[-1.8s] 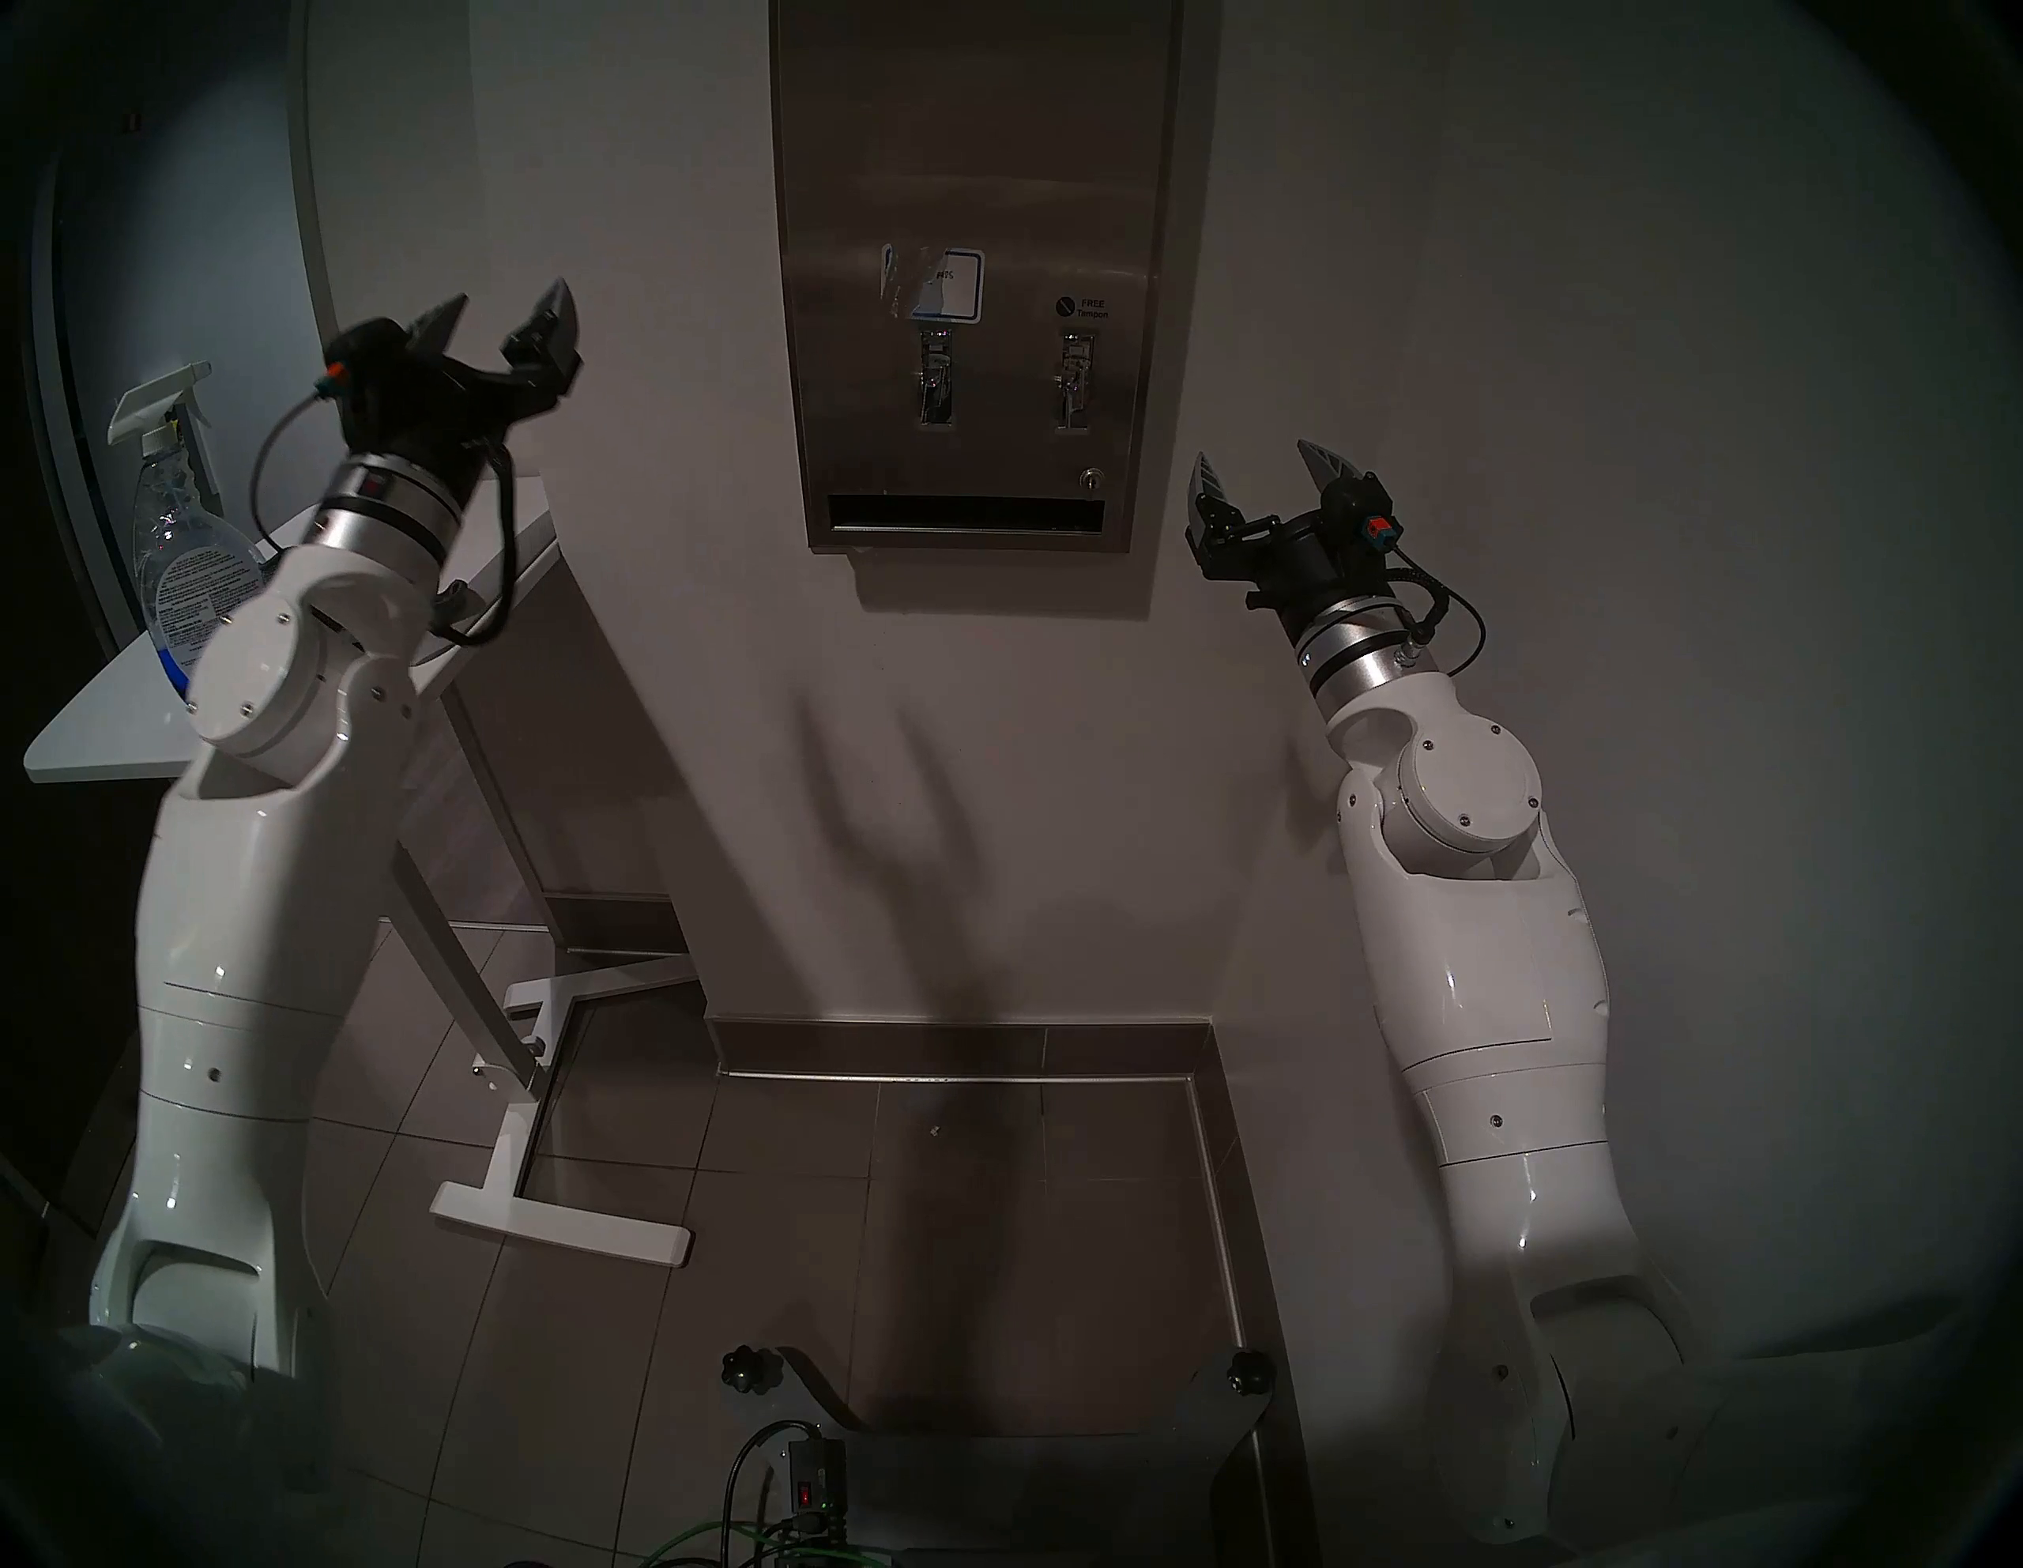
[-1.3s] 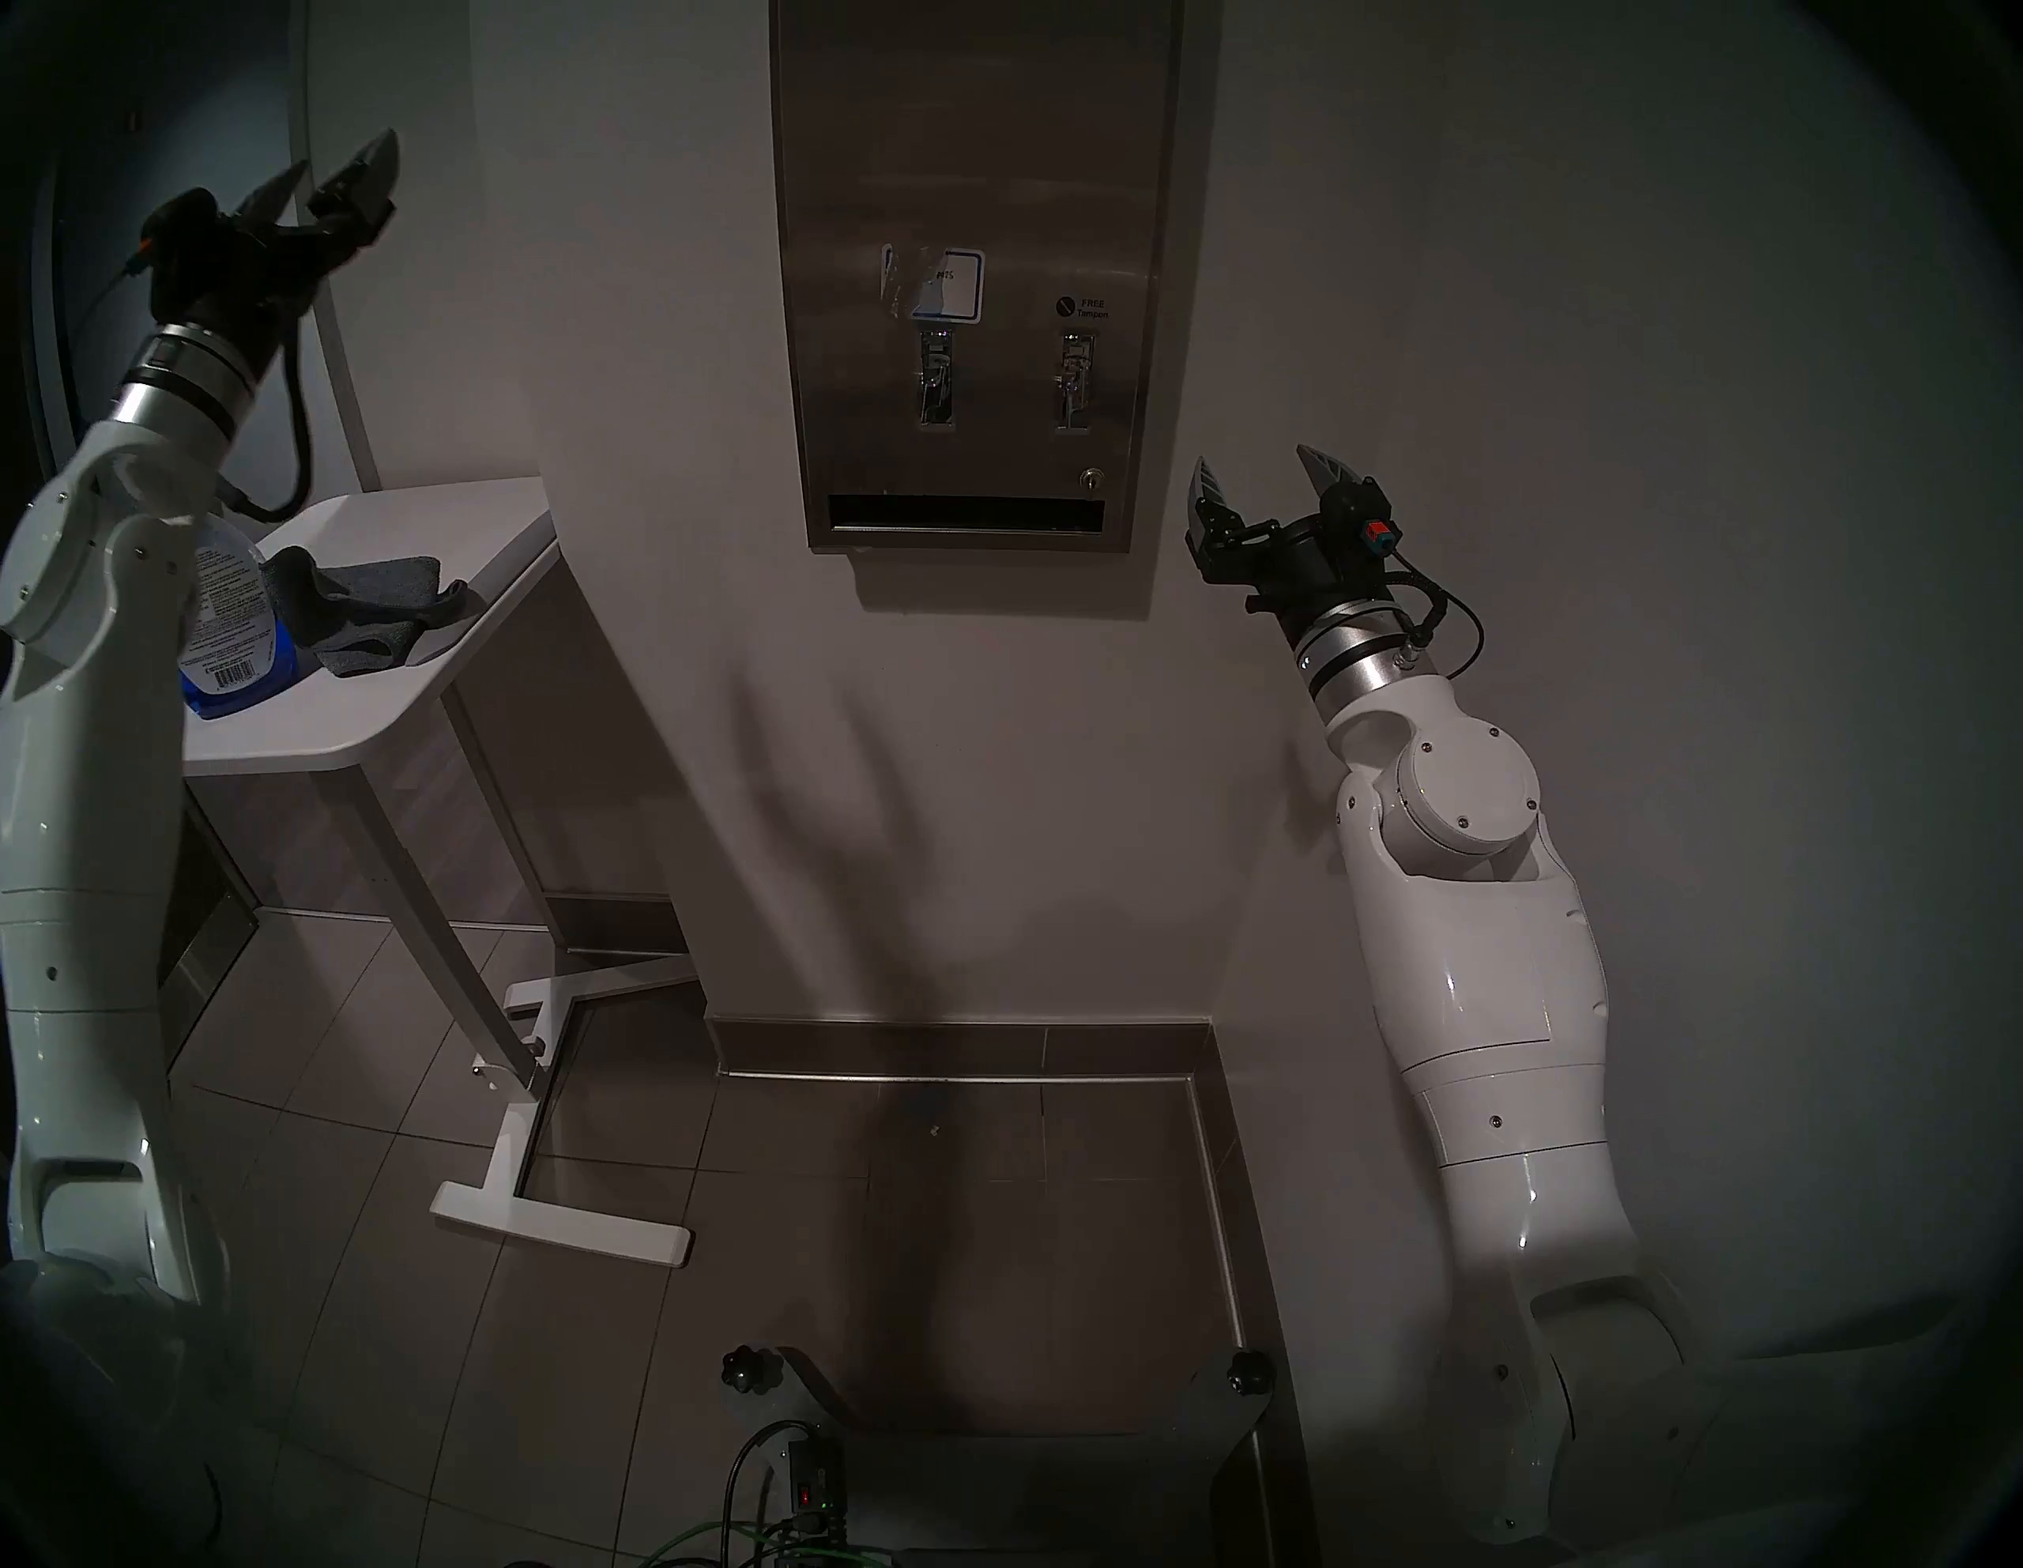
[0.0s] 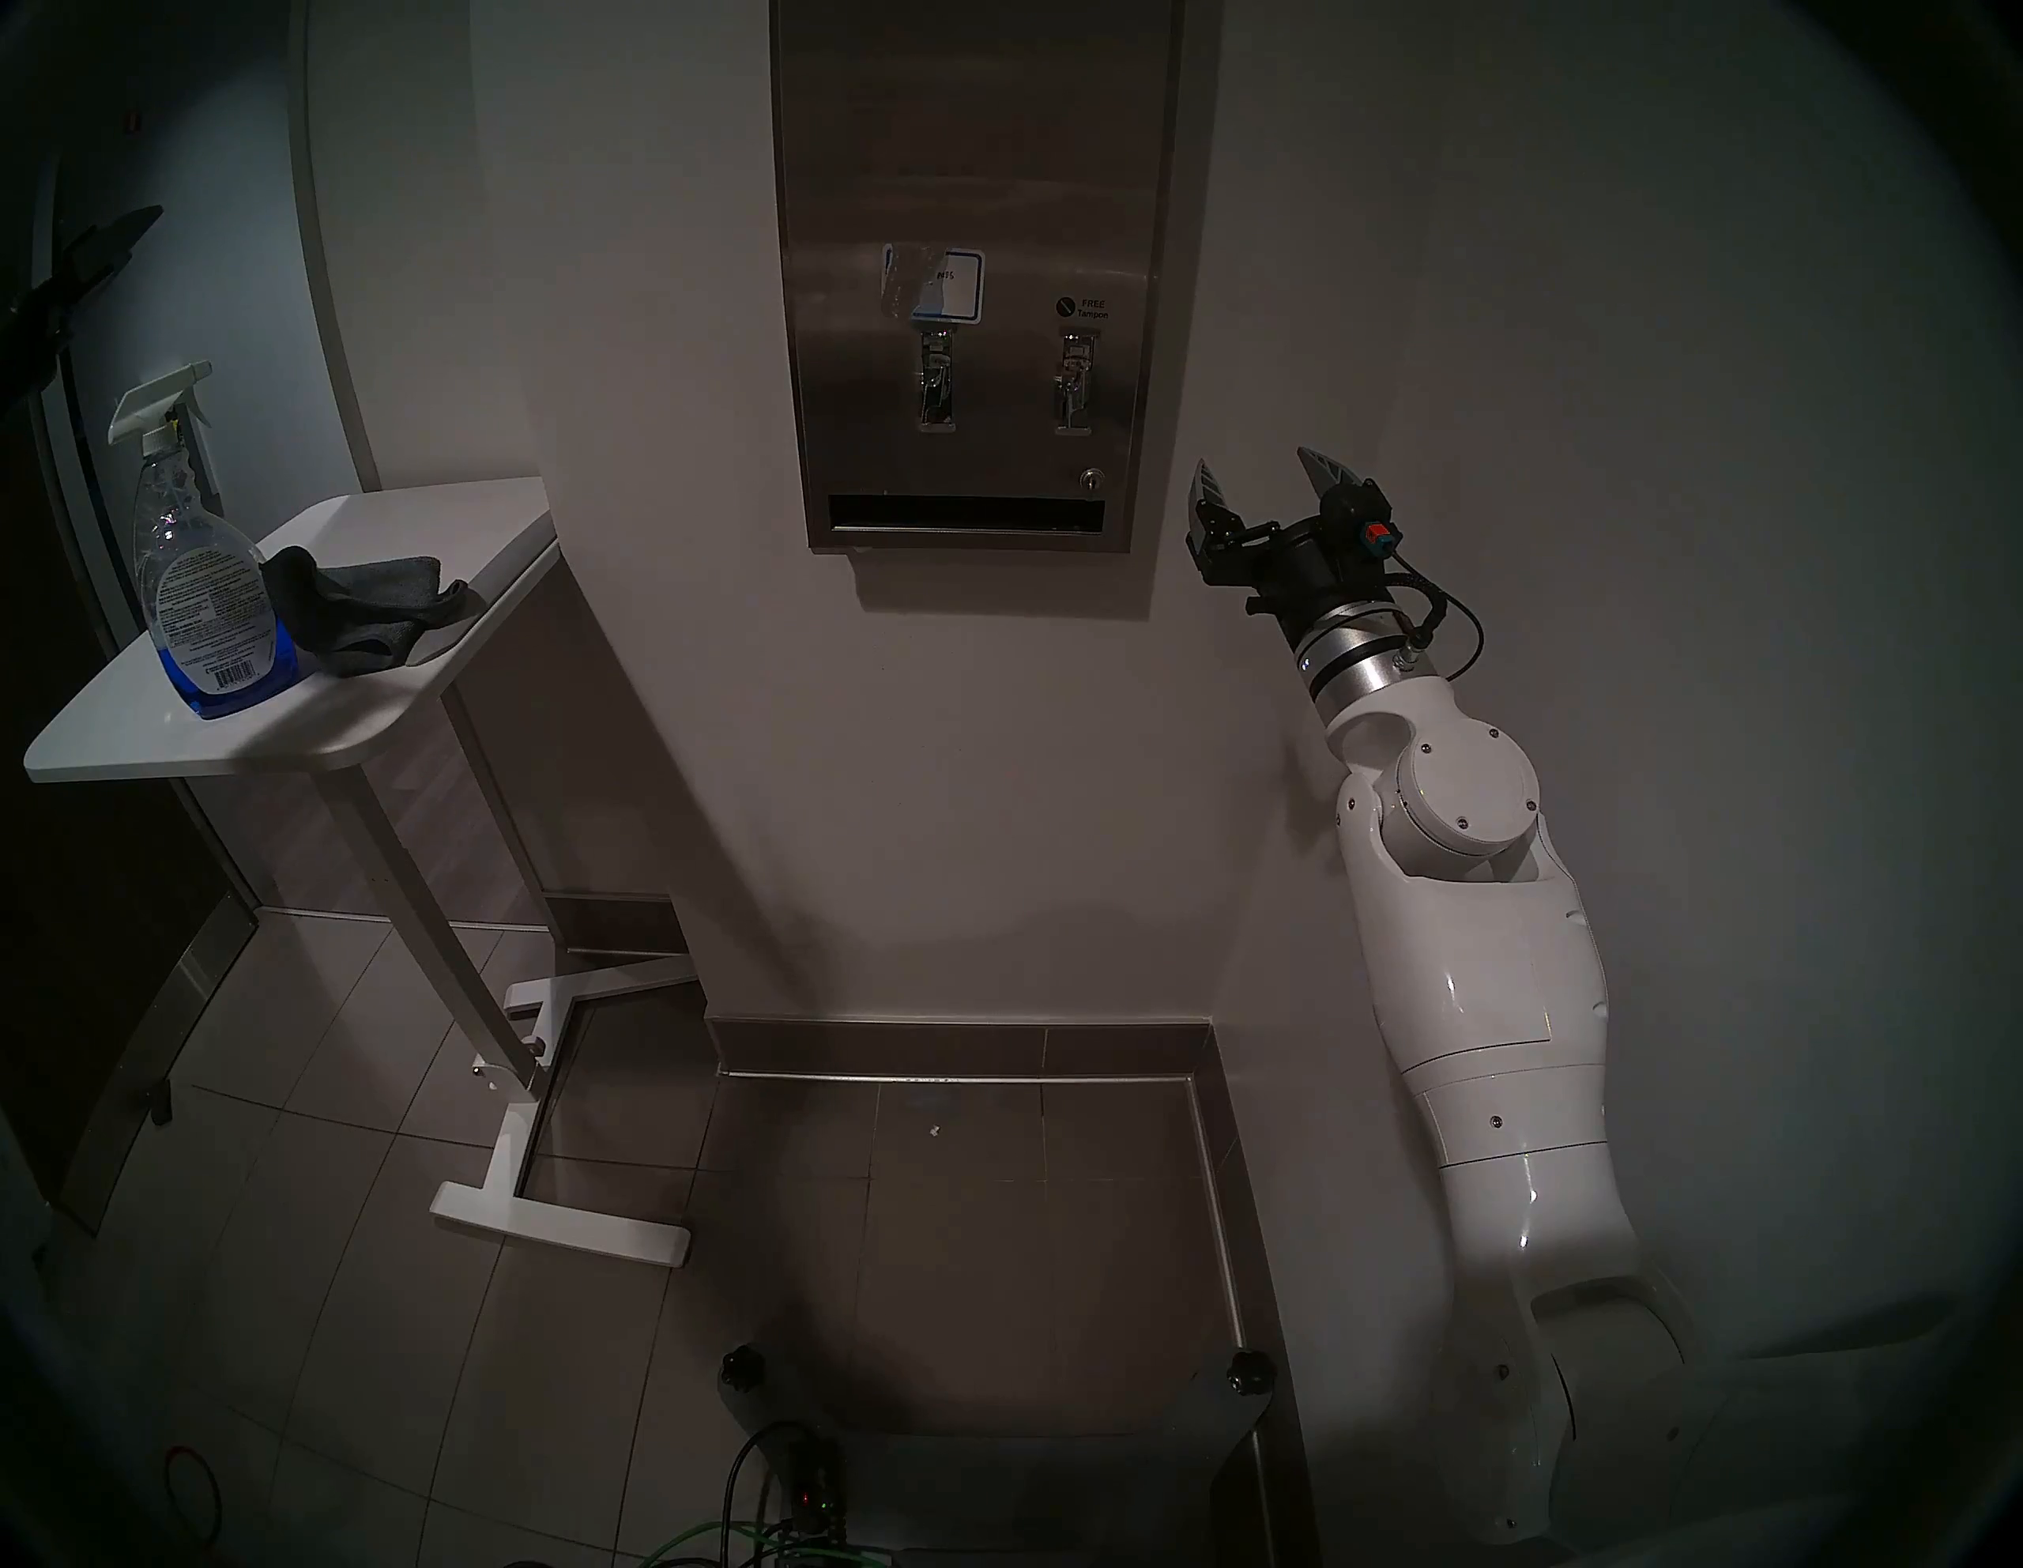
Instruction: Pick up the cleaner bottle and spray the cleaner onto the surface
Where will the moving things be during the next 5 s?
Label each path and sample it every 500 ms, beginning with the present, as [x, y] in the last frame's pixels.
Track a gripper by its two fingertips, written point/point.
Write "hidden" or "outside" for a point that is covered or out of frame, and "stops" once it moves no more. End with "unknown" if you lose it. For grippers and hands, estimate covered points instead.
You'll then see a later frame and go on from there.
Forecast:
robot's left gripper: outside outside outside outside outside outside outside/[133, 546] outside/[133, 545] [136, 525]/[155, 519] [170, 525]/[208, 520] [180, 540]/[202, 533]

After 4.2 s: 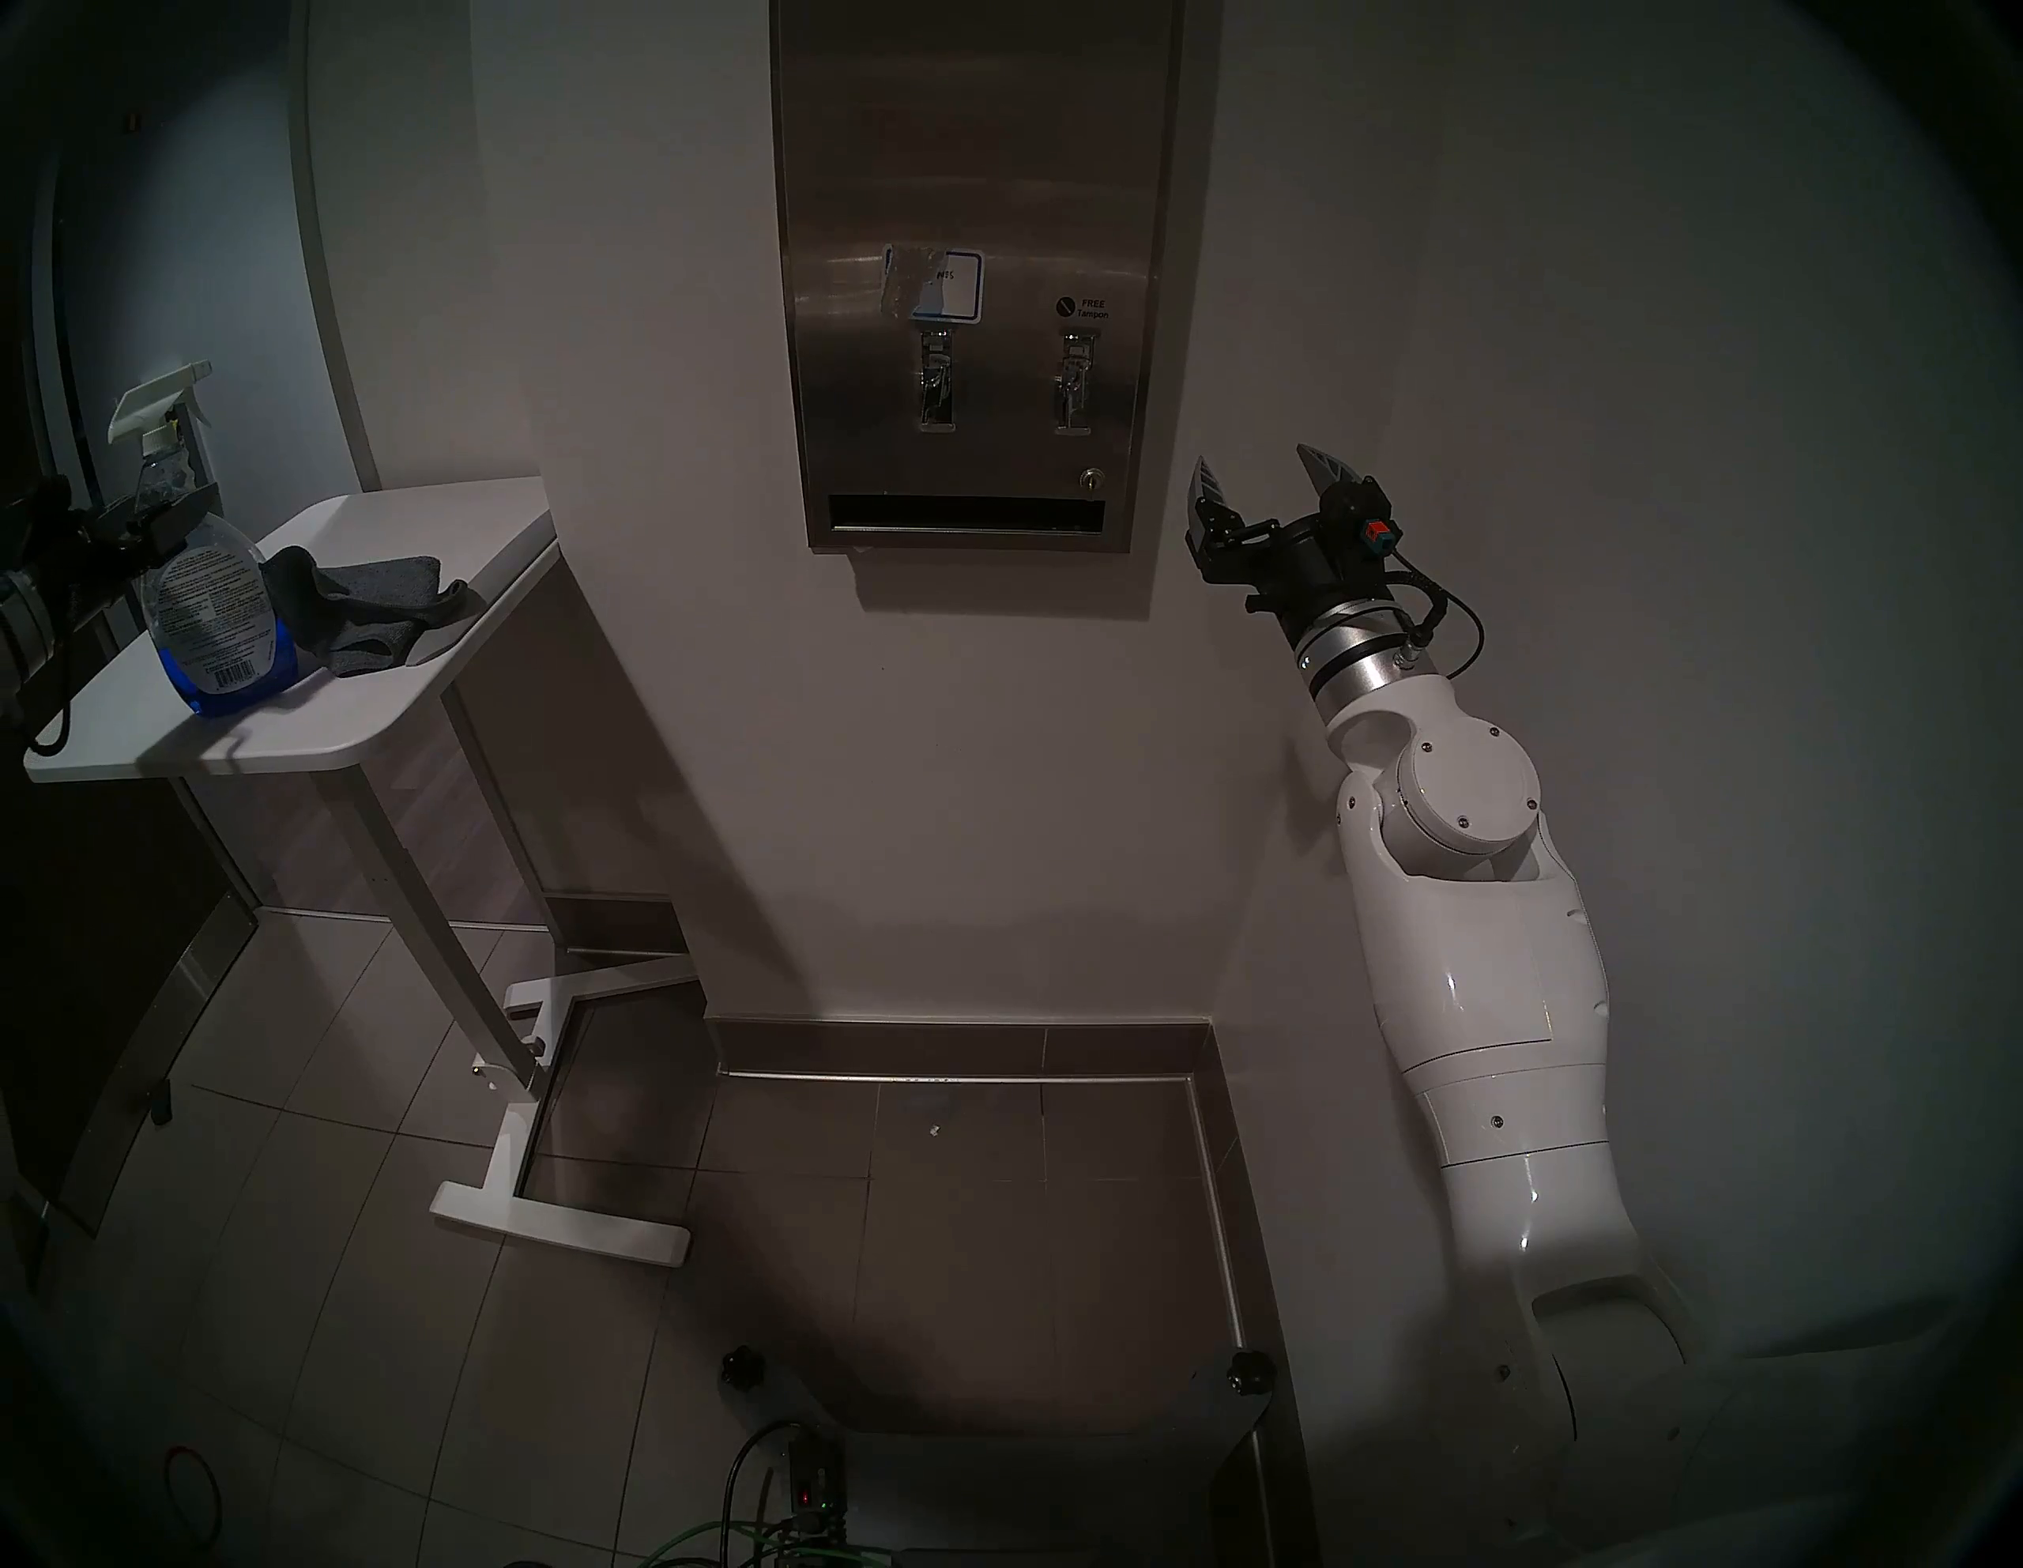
spray bottle with blue cleaner: [199, 563] [214, 551] [228, 538] [239, 499] [262, 396] [351, 306] [477, 253] [598, 256] [699, 274] [762, 298] [757, 316]
robot's left gripper: [143, 514]/[169, 509] [180, 539]/[218, 532] [179, 535]/[201, 528] [195, 488]/[227, 481] [212, 387]/[243, 376] [302, 287]/[339, 284] [423, 228]/[462, 235] [562, 237]/[599, 249] [687, 254]/[724, 271] [729, 274]/[767, 291] [725, 291]/[766, 305]

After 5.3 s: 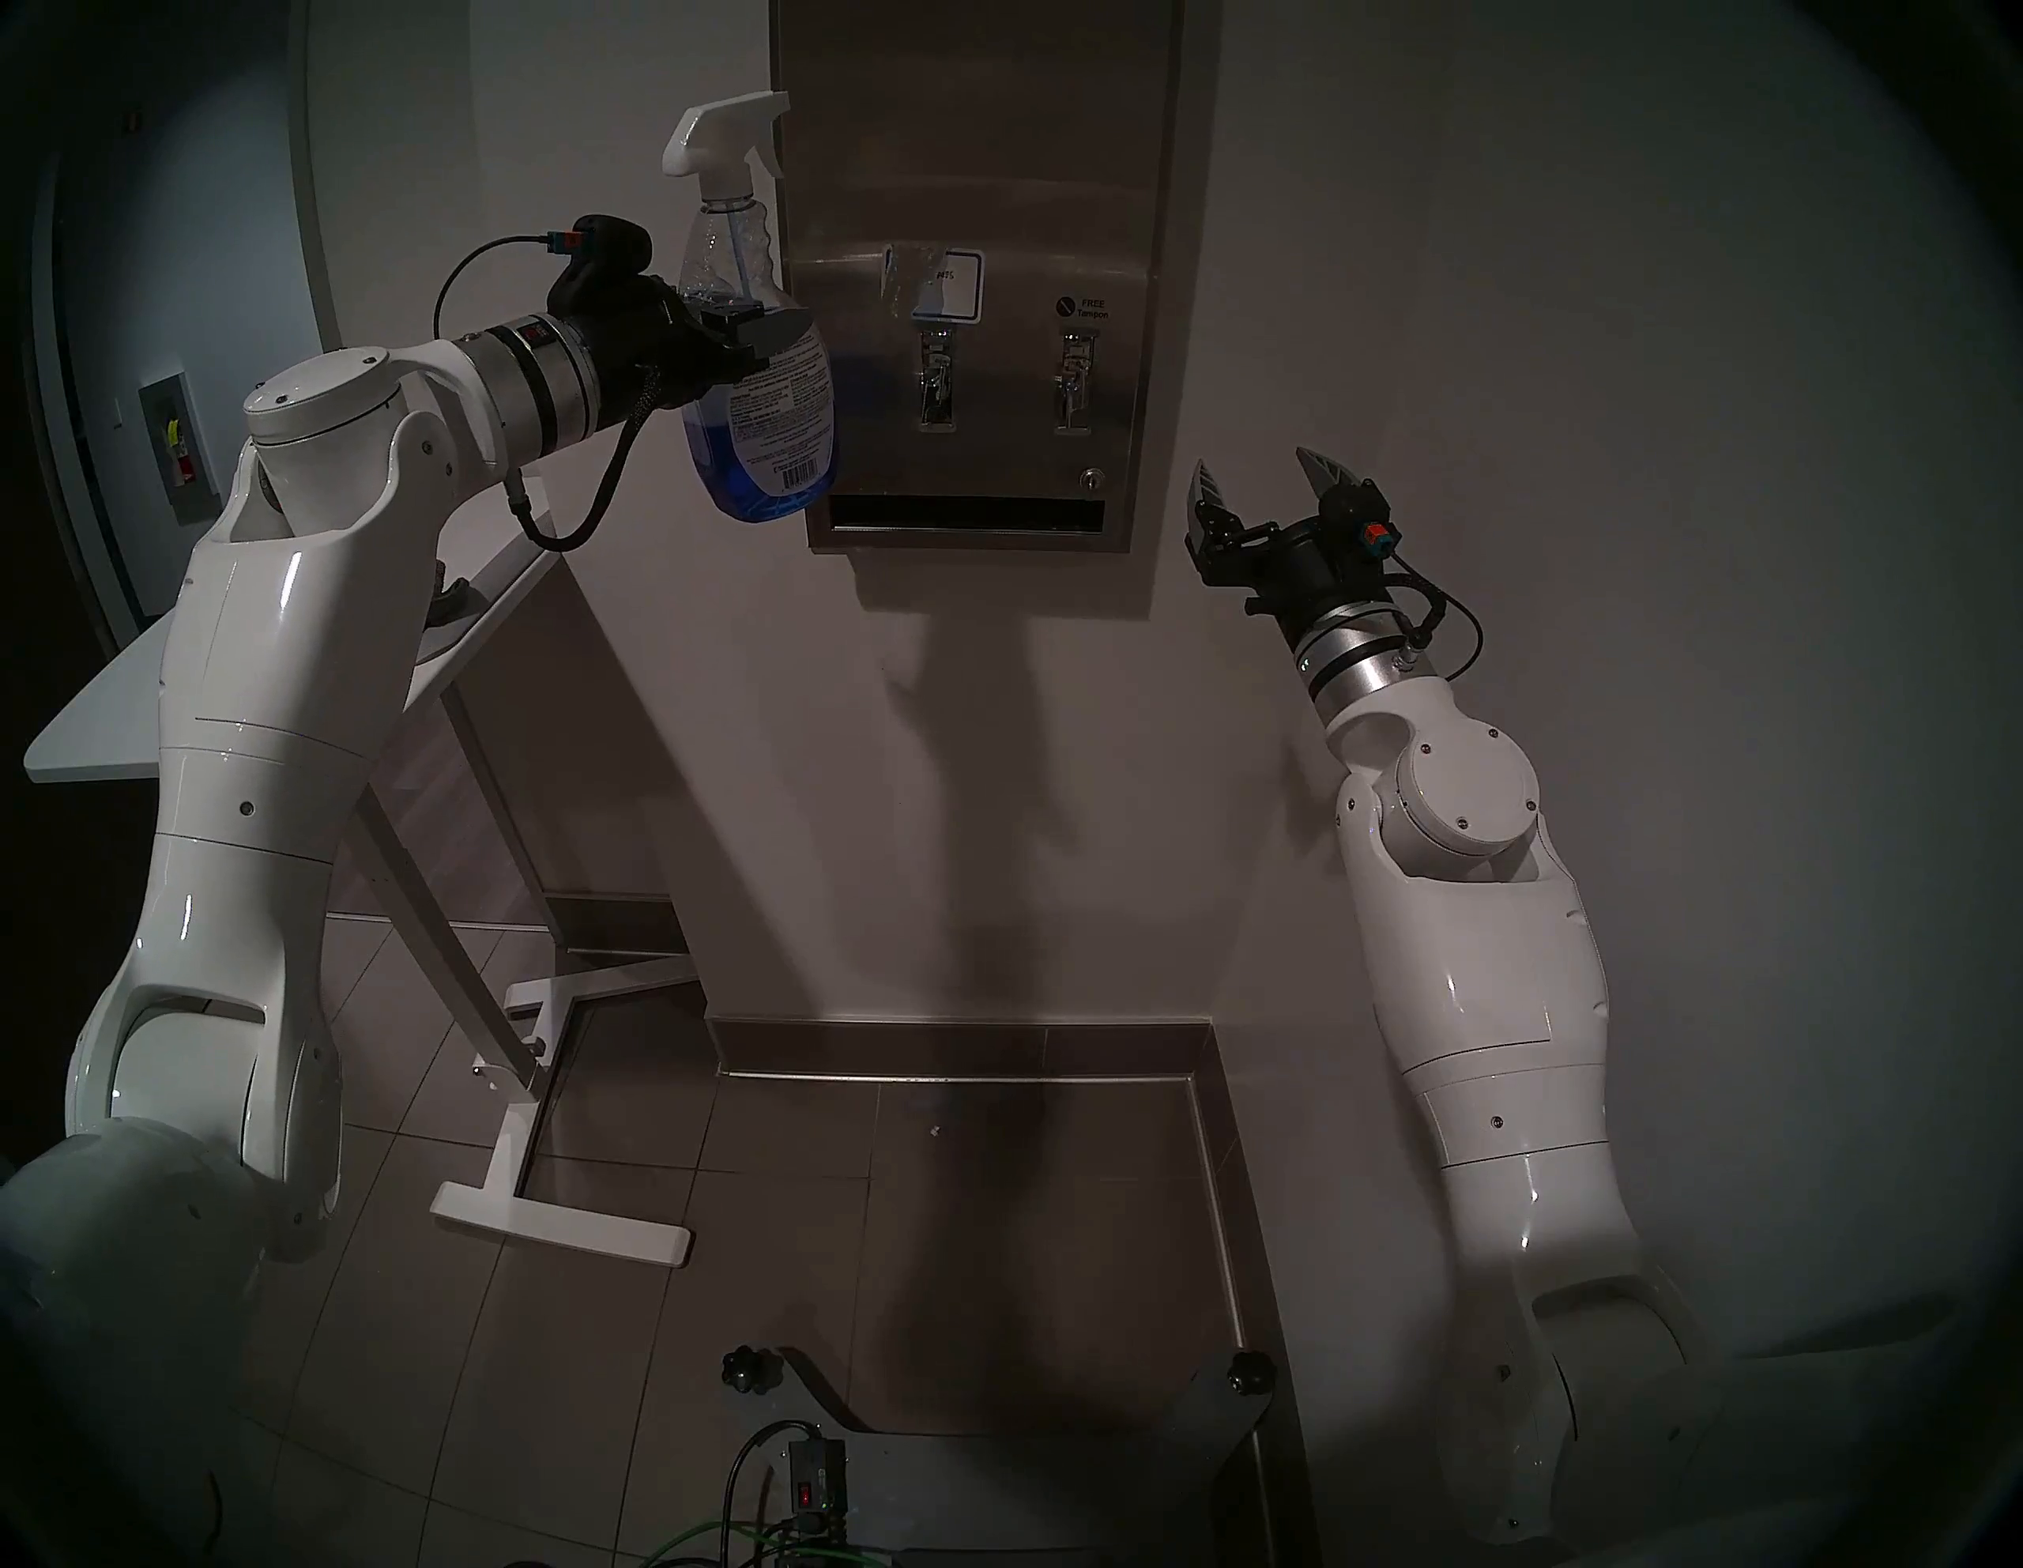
spray bottle with blue cleaner: [749, 326] [784, 349] [822, 364] [868, 351] [914, 337] [957, 324] [968, 308] stops
robot's left gripper: [714, 300]/[758, 312] [779, 363]/[827, 375] [775, 337]/[832, 351] [831, 325]/[896, 337] [892, 296]/[961, 303] [931, 284]/[1001, 284] [945, 268]/[1016, 262] stops
robot's right gripper: [1318, 485]/[1222, 497] [1318, 485]/[1222, 497] [1318, 485]/[1222, 497] [1318, 485]/[1222, 497] [1318, 484]/[1222, 496] [1318, 483]/[1223, 495] [1319, 482]/[1223, 494] [1319, 481]/[1223, 494] [1326, 404]/[1227, 422] [1349, 269]/[1243, 289] [1298, 151]/[1190, 165]

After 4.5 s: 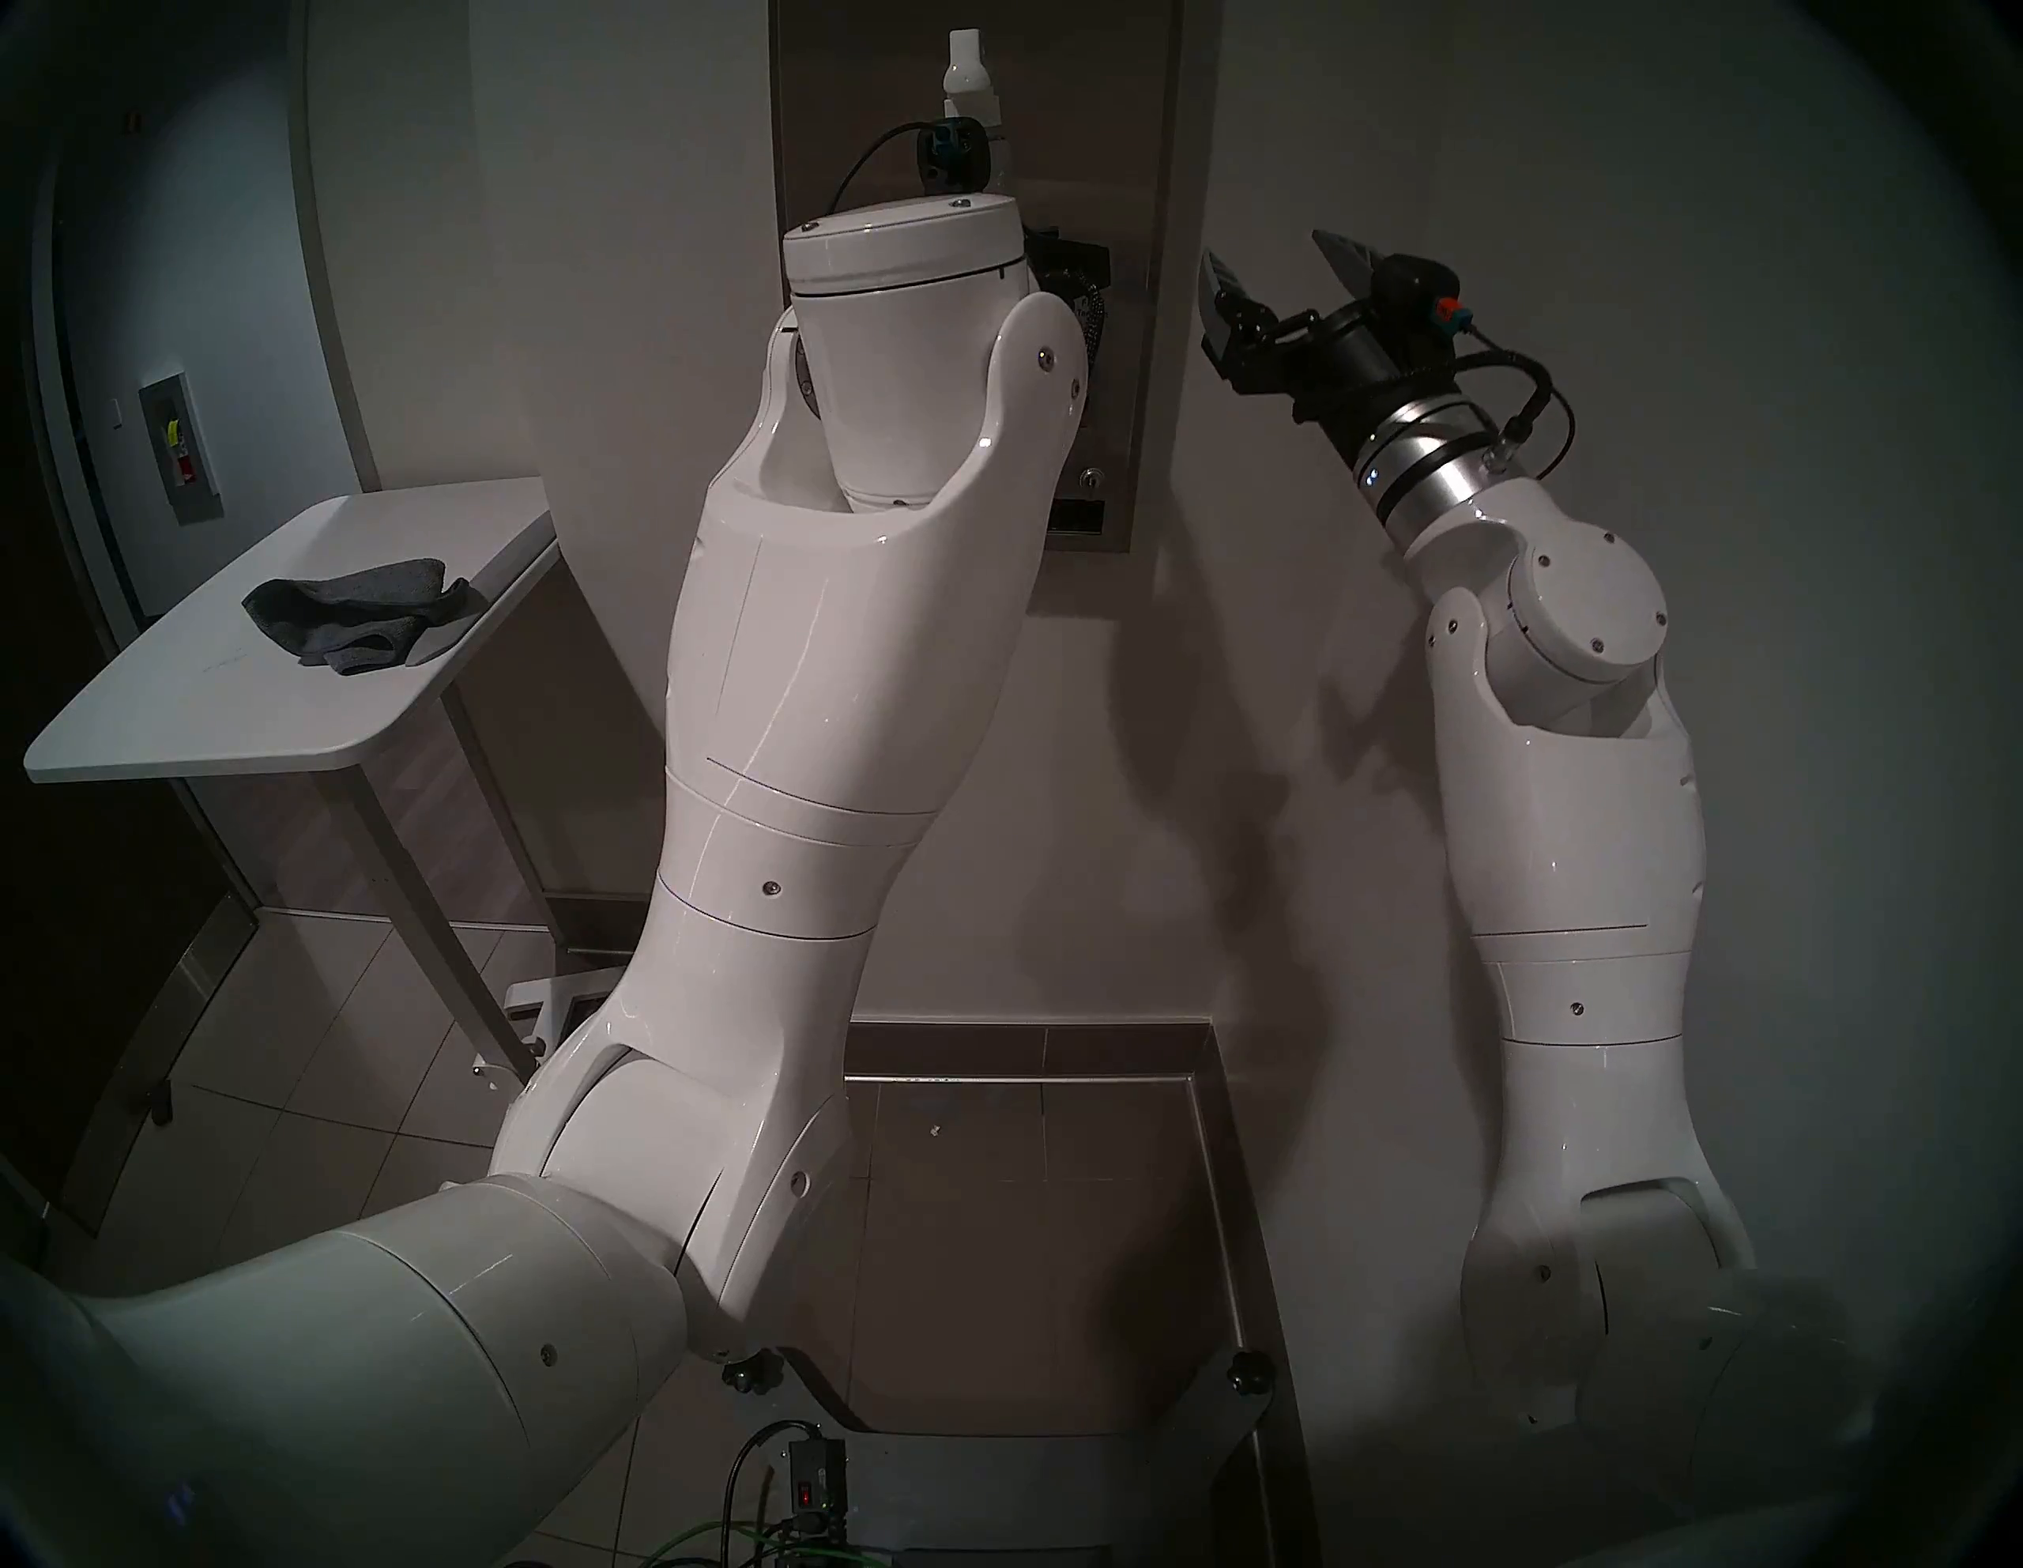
robot's right gripper: [1349, 269]/[1243, 289] [1298, 151]/[1190, 165] [1240, 99]/[1139, 98] [1239, 127]/[1155, 106] [1214, 105]/[1138, 73] [1134, 95]/[1065, 65] [1118, 122]/[1064, 90] [1116, 133]/[1072, 102] [1107, 164]/[1059, 162] [1093, 145]/[1047, 167] [1066, 116]/[1023, 141]

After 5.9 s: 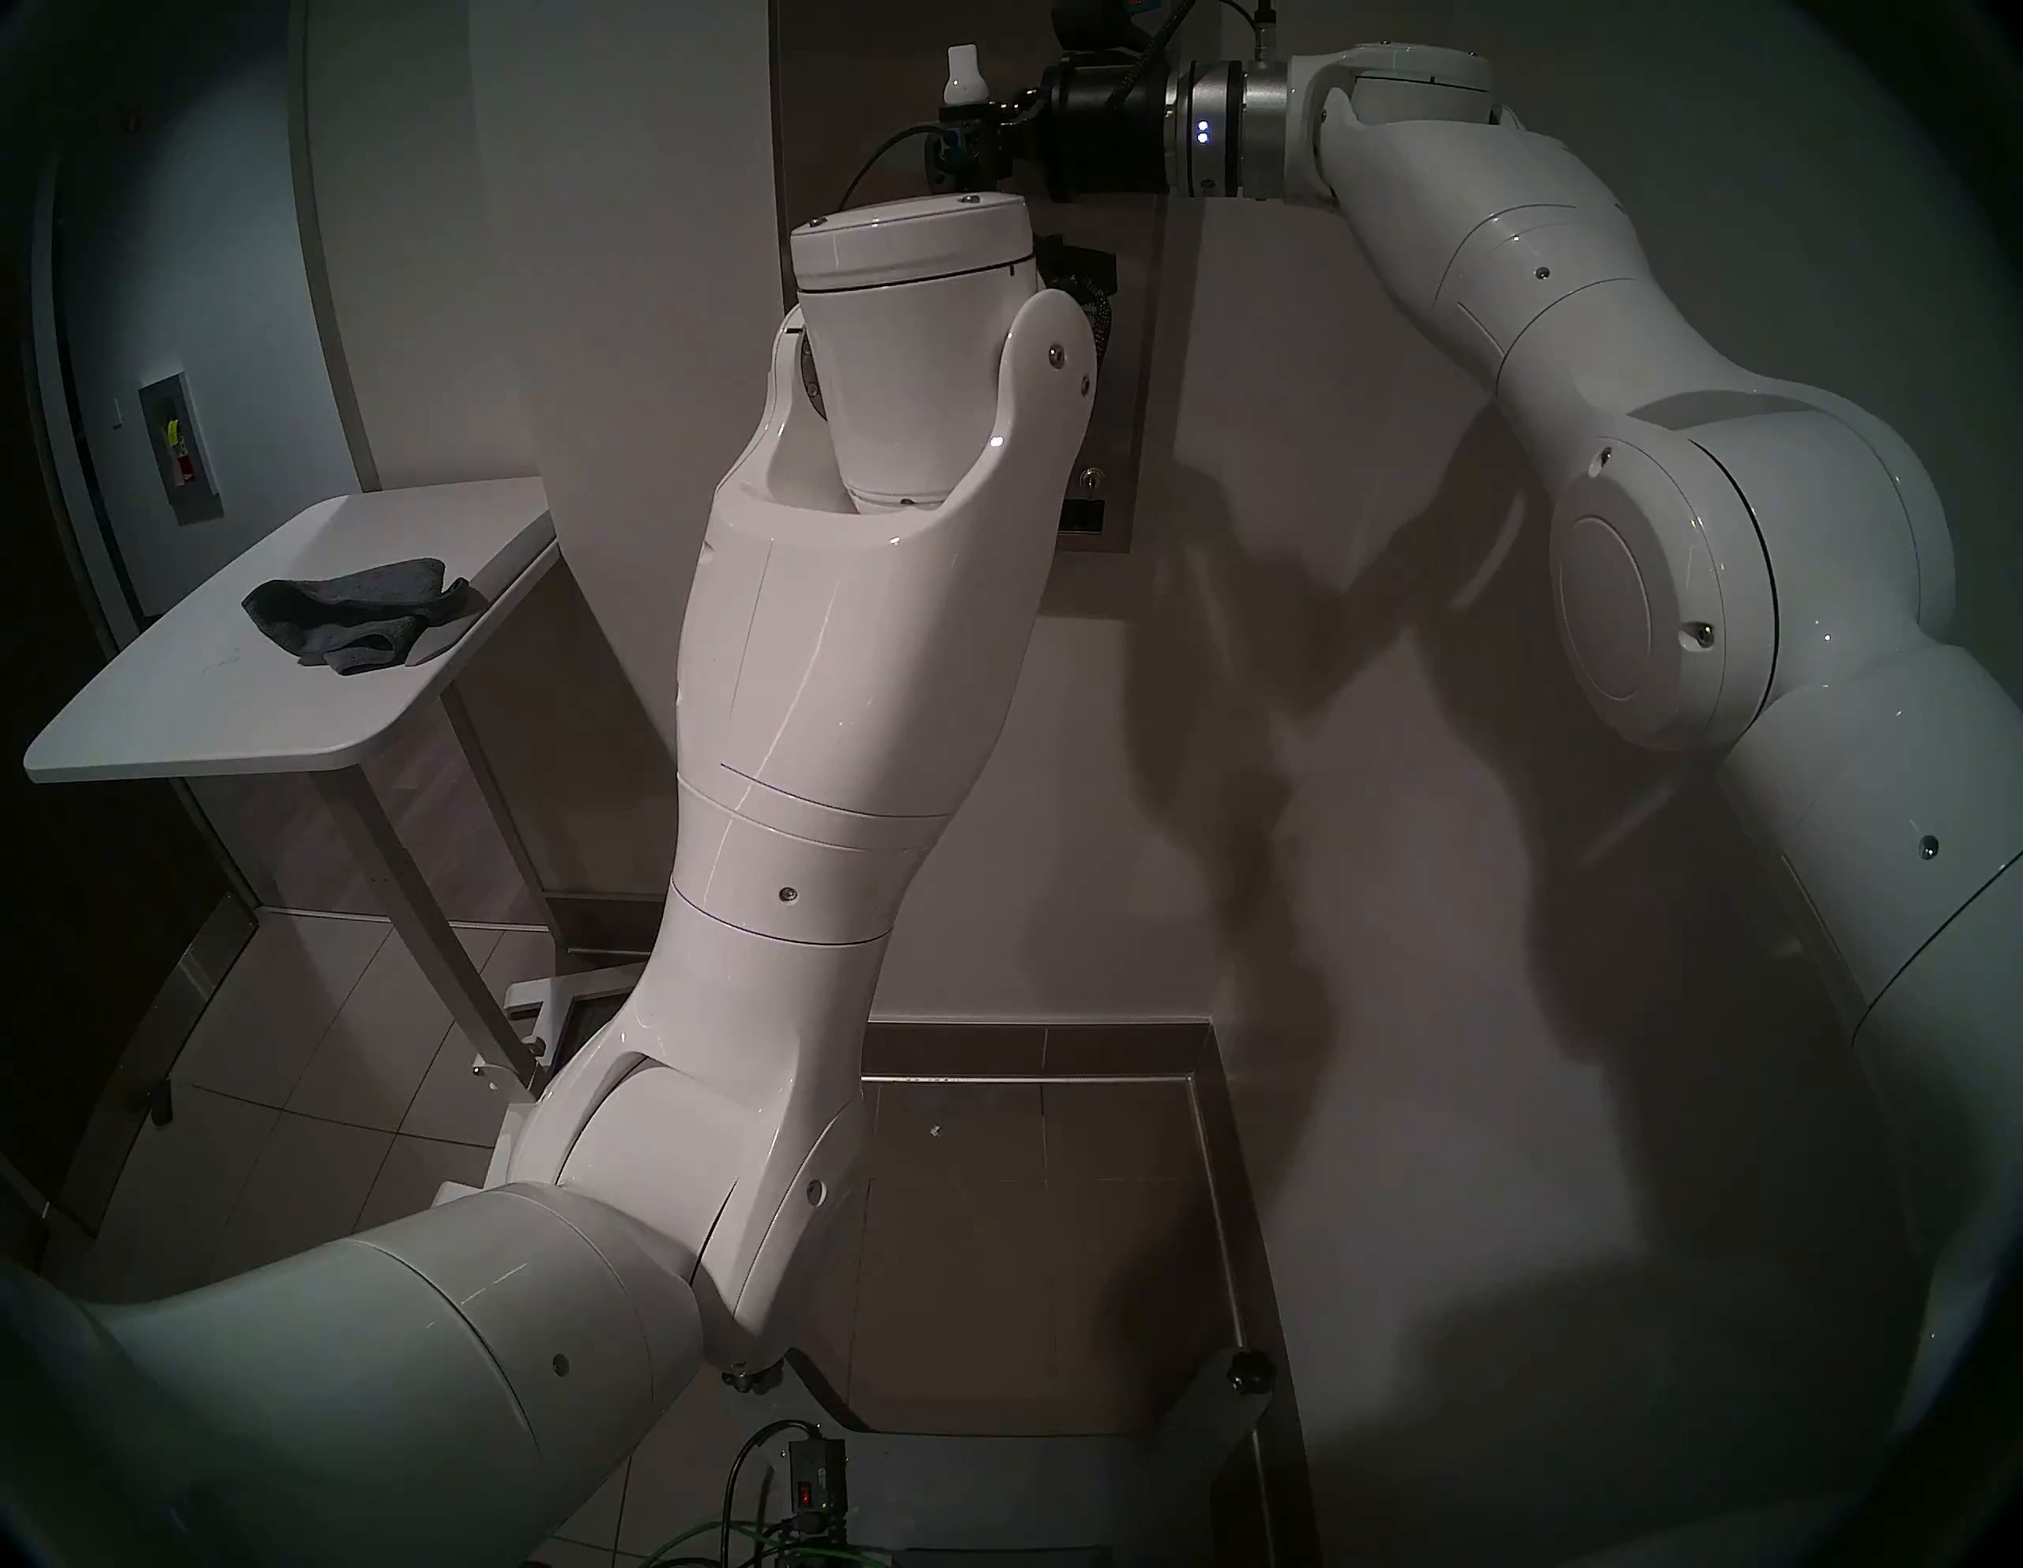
robot's right gripper: [978, 127]/[938, 136] [963, 156]/[926, 160] [983, 142]/[967, 144] [979, 119]/[946, 122] [977, 165]/[949, 161] [984, 165]/[969, 161] [1020, 167]/[996, 161] [1080, 142]/[1064, 132] [1139, 109]/[1124, 104] [1063, 162]/[1040, 172] [1067, 182]/[1037, 195]

